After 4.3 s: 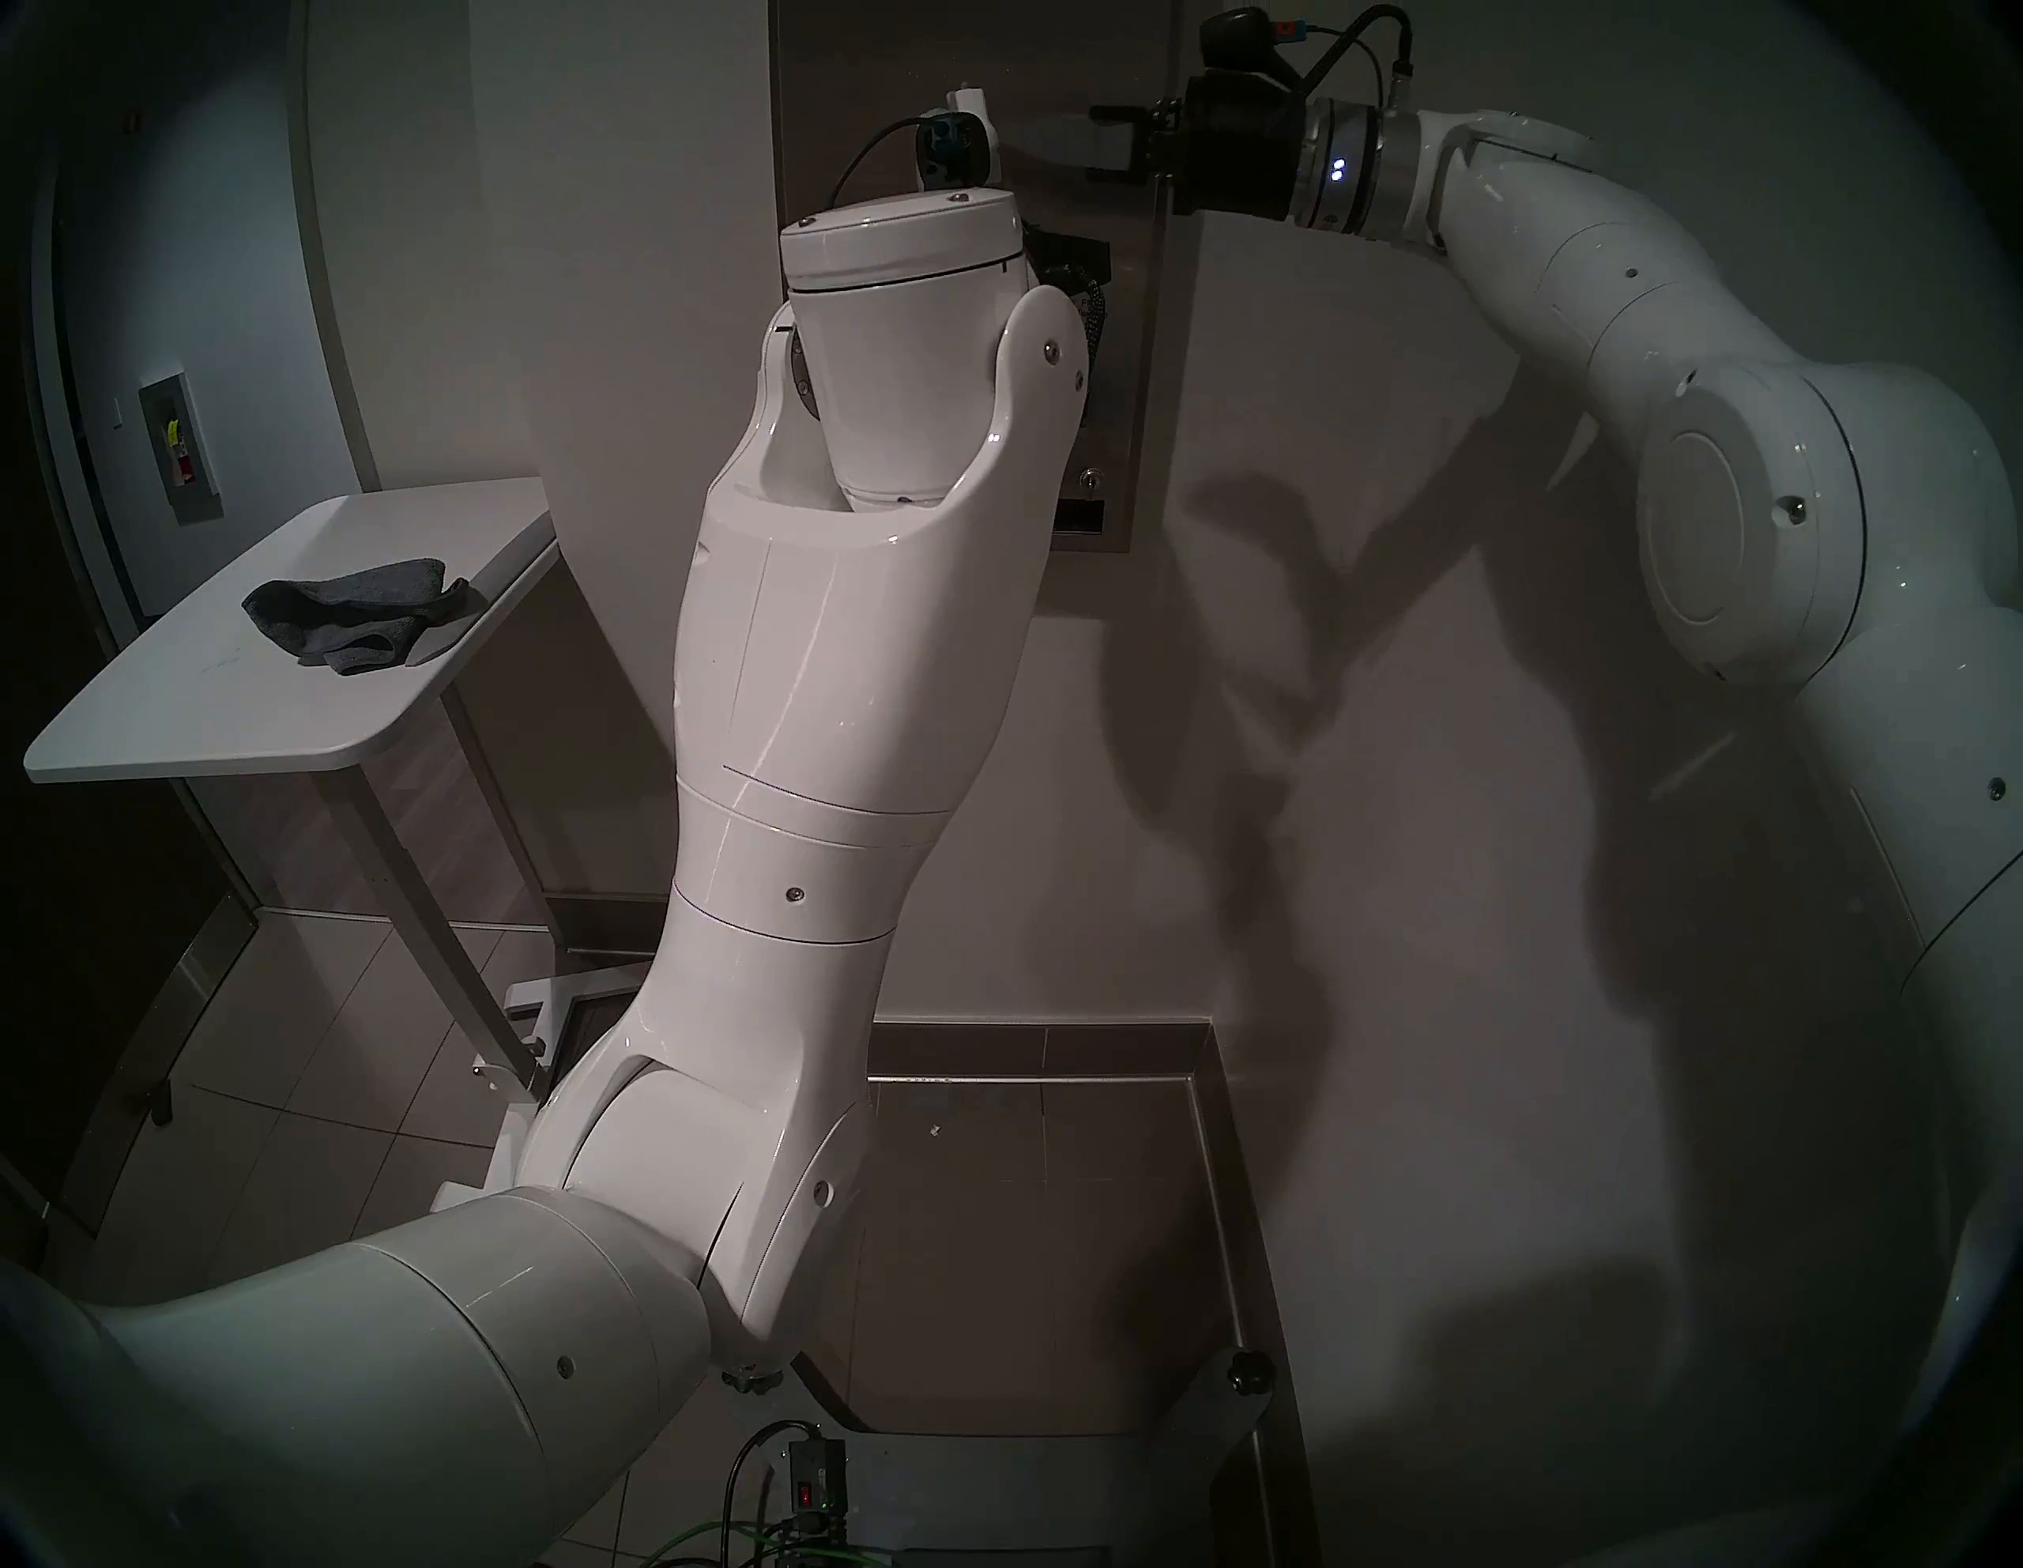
spray bottle with blue cleaner: [964, 307] [969, 314] [976, 317] [983, 311] [970, 317] [968, 321] [970, 328] [972, 332] [974, 326] [931, 281] [791, 224]
robot's left gripper: [965, 252]/[1009, 247] [961, 258]/[1004, 253] [975, 258]/[1017, 253] [987, 250]/[1029, 245] [971, 257]/[1014, 252] [971, 262]/[1013, 256] [971, 269]/[1013, 264] [973, 275]/[1015, 270] [974, 277]/[1016, 272] [953, 220]/[996, 214] [783, 157]/[828, 145]
robot's right gripper: [1090, 128]/[1071, 135] [1060, 184]/[1032, 196] [1083, 162]/[1051, 176] [1111, 149]/[1081, 167] [1170, 117]/[1141, 134] [1112, 145]/[1077, 162] [1126, 191]/[1079, 206] [1161, 221]/[1104, 237] [1152, 247]/[1089, 266] [1171, 264]/[1107, 287] [1205, 287]/[1137, 309]

